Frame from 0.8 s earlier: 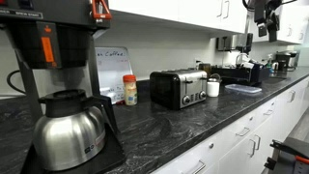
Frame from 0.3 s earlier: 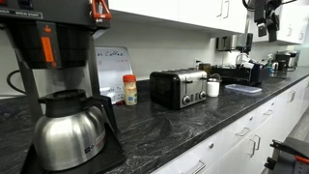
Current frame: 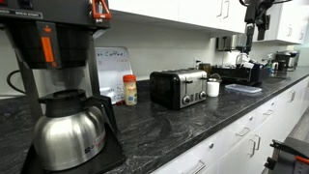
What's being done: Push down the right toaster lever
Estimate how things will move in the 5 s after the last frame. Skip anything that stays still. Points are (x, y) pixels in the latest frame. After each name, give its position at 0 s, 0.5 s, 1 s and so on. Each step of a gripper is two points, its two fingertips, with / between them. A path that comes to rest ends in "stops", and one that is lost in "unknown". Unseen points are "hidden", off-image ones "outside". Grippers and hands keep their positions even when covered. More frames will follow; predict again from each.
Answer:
gripper: (260, 40)/(250, 36) (232, 47)/(224, 45) (223, 55)/(214, 53) (221, 58)/(213, 57) (217, 65)/(209, 64) (212, 72)/(207, 72) (207, 74)/(207, 74) (206, 76)/(206, 76) (206, 78)/(206, 78) (206, 80)/(206, 80) (206, 81)/(206, 81)

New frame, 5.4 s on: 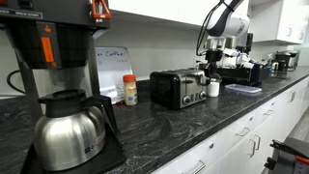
gripper: (208, 84)/(208, 84) (208, 84)/(208, 84) (208, 87)/(208, 87) (208, 88)/(208, 88) (208, 88)/(208, 88) (208, 88)/(208, 88) (208, 88)/(208, 88) (208, 88)/(208, 88) (208, 83)/(208, 83) (213, 65)/(213, 65) (226, 42)/(226, 42)

